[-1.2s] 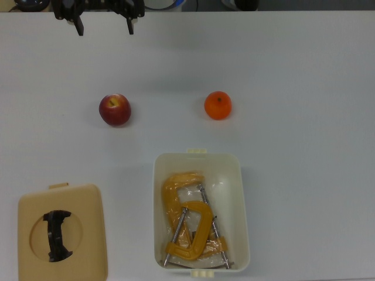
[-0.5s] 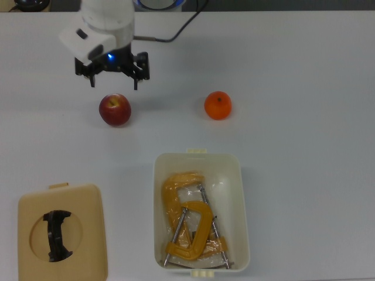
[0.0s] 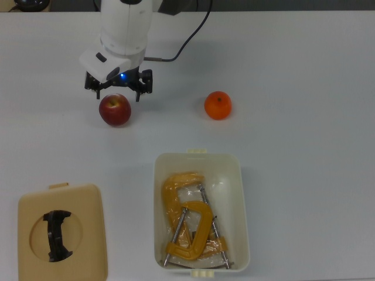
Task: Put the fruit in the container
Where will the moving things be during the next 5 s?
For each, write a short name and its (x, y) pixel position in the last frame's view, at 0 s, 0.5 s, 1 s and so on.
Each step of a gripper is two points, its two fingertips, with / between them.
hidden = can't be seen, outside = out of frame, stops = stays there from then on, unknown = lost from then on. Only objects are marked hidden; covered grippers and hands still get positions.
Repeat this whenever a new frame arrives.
red apple: (115, 110) (114, 110) (110, 111) (107, 113) (135, 133) (167, 159) (178, 187) stops
gripper: (101, 97)/(136, 100) (95, 108)/(129, 110) (97, 111)/(128, 114) (90, 110)/(126, 118) (134, 119)/(171, 128) (152, 153)/(186, 167) (165, 152)/(202, 166) (184, 118)/(220, 127) (203, 104)/(236, 110) (207, 99)/(238, 103) (207, 104)/(232, 108)

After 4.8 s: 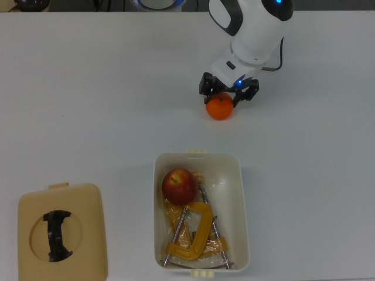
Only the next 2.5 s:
orange: (220, 106) (214, 113) (196, 142) (202, 182) (217, 189) (220, 188)
gripper: (208, 102)/(234, 105) (202, 108)/(230, 113) (184, 127)/(217, 135) (177, 162)/(214, 175) (170, 154)/(210, 170) (130, 86)/(172, 92)

